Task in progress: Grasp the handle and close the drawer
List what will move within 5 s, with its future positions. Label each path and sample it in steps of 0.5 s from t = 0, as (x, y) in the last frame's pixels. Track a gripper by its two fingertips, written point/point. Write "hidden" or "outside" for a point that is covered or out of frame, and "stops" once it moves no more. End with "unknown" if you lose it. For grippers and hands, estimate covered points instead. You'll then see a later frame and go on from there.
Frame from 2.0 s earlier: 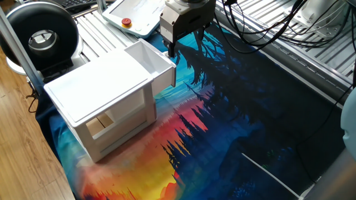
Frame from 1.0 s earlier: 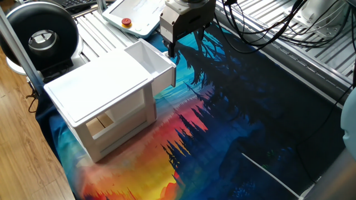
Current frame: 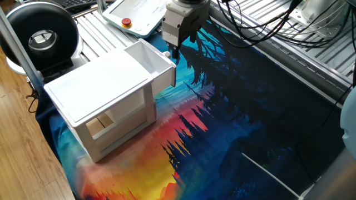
gripper: (183, 49)/(185, 48) (182, 50)/(184, 49) (184, 49)/(185, 48) (184, 50)/(188, 46) (182, 51)/(190, 43) (185, 52)/(194, 38) (190, 51)/(194, 37) (185, 50)/(181, 36) (184, 47)/(177, 33) (184, 47)/(177, 33) (182, 46)/(175, 31)

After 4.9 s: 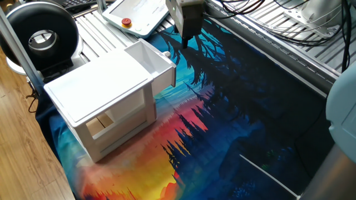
gripper: (182, 46)/(175, 32) (182, 45)/(175, 31) (183, 43)/(175, 29) (186, 41)/(175, 27) (181, 41)/(170, 26) (183, 43)/(172, 28) (185, 44)/(174, 30) (182, 43)/(170, 29) (176, 41)/(163, 28) (175, 38)/(160, 26) (174, 31)/(159, 20)

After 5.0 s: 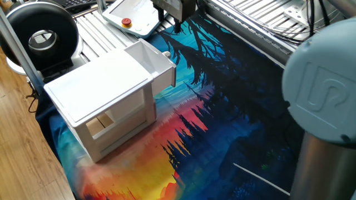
gripper: (174, 31)/(159, 20) (170, 33)/(156, 22) (168, 36)/(154, 25) (165, 41)/(152, 30) (166, 41)/(153, 29) (168, 40)/(154, 29) (167, 42)/(153, 32) (163, 46)/(149, 36) (166, 44)/(152, 34) (168, 44)/(154, 34) (168, 50)/(154, 39)

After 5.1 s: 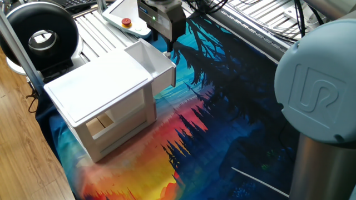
gripper: (167, 51)/(153, 41) (165, 57)/(152, 46) (168, 58)/(155, 47) (170, 57)/(157, 46) (169, 56)/(160, 48) (166, 58)/(158, 50) (165, 60)/(156, 53) (168, 62)/(158, 55) (169, 63)/(160, 56) (169, 63)/(160, 56) (166, 62)/(162, 58)

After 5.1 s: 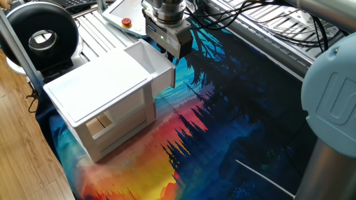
white plastic drawer with knob: (125, 82) (125, 82) (124, 82) (122, 83) (121, 84) (119, 85) (116, 86) (114, 87) (112, 89) (110, 90) (108, 91)
gripper: (166, 62)/(162, 58) (165, 60)/(163, 59) (164, 61)/(163, 60) (164, 62)/(162, 60) (162, 62)/(161, 61) (160, 63)/(159, 62) (158, 65)/(157, 64) (156, 67)/(154, 66) (154, 68)/(153, 67) (152, 69)/(150, 68) (150, 71)/(148, 70)

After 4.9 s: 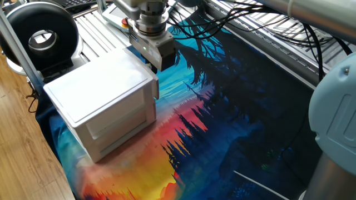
gripper: (150, 71)/(148, 70) (148, 73)/(146, 71) (146, 73)/(145, 71) (146, 72)/(145, 70) (147, 71)/(146, 70) (155, 78)/(140, 61) (156, 78)/(140, 60) (160, 75)/(144, 57) (161, 75)/(146, 57) (159, 75)/(147, 55) (157, 72)/(152, 51)

